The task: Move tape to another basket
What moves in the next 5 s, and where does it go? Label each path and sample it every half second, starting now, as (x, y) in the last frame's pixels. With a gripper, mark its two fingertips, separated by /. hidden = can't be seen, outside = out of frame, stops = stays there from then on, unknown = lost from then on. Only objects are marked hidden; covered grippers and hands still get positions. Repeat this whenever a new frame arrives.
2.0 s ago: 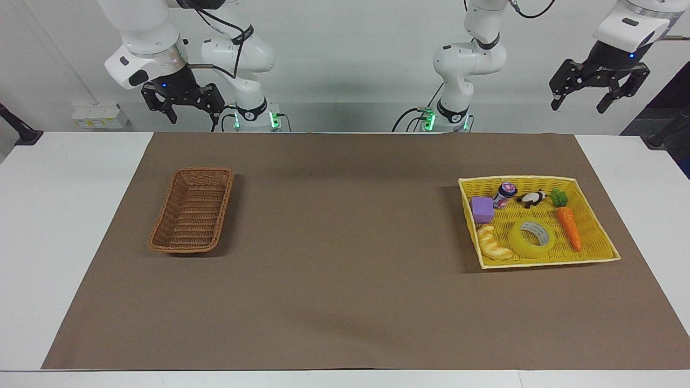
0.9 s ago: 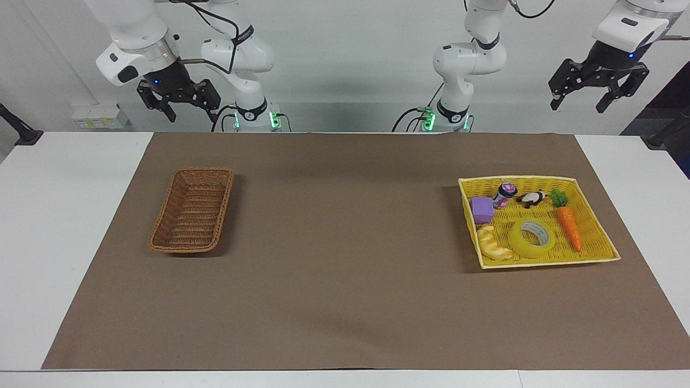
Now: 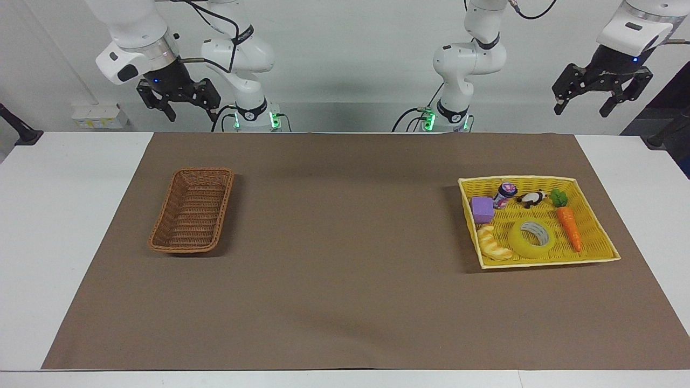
yellow tape roll: (532, 239) (532, 239) (532, 239) (532, 239) (532, 239) (532, 239) (532, 239) (531, 238) (535, 234) (531, 233) (474, 231)
robot's left gripper: (559, 112)/(602, 113) (562, 119)/(605, 121) (561, 163)/(600, 164) (543, 208)/(576, 211) (541, 228)/(572, 230) (534, 235)/(564, 236) (534, 236)/(561, 237) (541, 239)/(547, 239) (549, 239)/(556, 239) (537, 239)/(545, 240) (469, 240)/(477, 240)
robot's right gripper: (175, 118)/(213, 119) (175, 118)/(213, 119) (175, 118)/(213, 119) (175, 118)/(213, 119) (175, 118)/(213, 118) (176, 118)/(213, 118) (176, 118)/(214, 118) (176, 118)/(214, 118) (176, 118)/(214, 118) (178, 119)/(216, 119) (213, 143)/(247, 139)

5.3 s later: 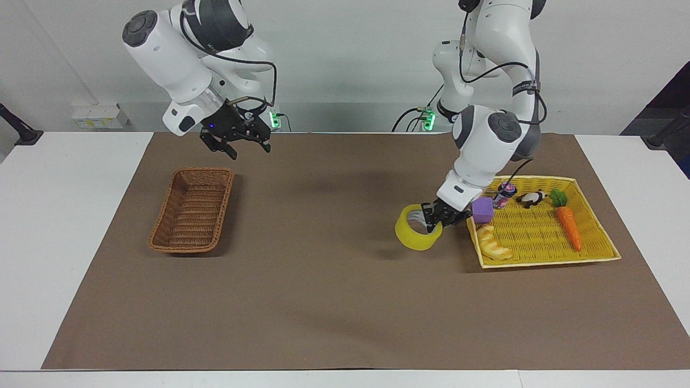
yellow tape roll: (418, 226) (366, 209) (350, 203) (343, 200) (340, 199) (339, 197) (338, 196) (336, 197) (333, 198) (315, 199) (272, 195)
robot's left gripper: (430, 232)/(437, 232) (372, 213)/(379, 214) (353, 207)/(359, 208) (350, 205)/(356, 206) (350, 205)/(356, 206) (347, 202)/(353, 203) (347, 202)/(356, 204) (344, 198)/(368, 204) (389, 187)/(419, 193) (460, 189)/(495, 192) (534, 144)/(576, 149)
robot's right gripper: (235, 156)/(267, 149) (280, 182)/(305, 175) (307, 193)/(330, 184) (319, 202)/(341, 192) (322, 203)/(340, 195) (334, 200)/(339, 198) (334, 200)/(338, 199) (333, 201)/(334, 201) (326, 203)/(326, 203) (301, 202)/(301, 202) (249, 200)/(249, 200)

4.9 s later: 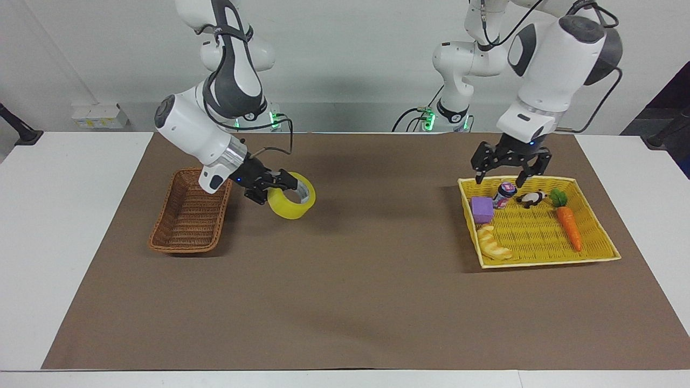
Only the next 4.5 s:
yellow tape roll: (291, 195) (232, 197) (206, 198) (190, 200) (189, 202) (183, 205) stops
robot's left gripper: (527, 152)/(568, 156) (540, 130)/(582, 134) (541, 124)/(582, 128) stops
robot's right gripper: (256, 200)/(256, 200) (208, 201)/(208, 201) (186, 202)/(186, 202) (182, 202)/(182, 202) (171, 201)/(193, 199) (155, 195)/(189, 192) (153, 177)/(190, 180) (160, 158)/(199, 160) (158, 145)/(197, 148) (159, 140)/(198, 142)

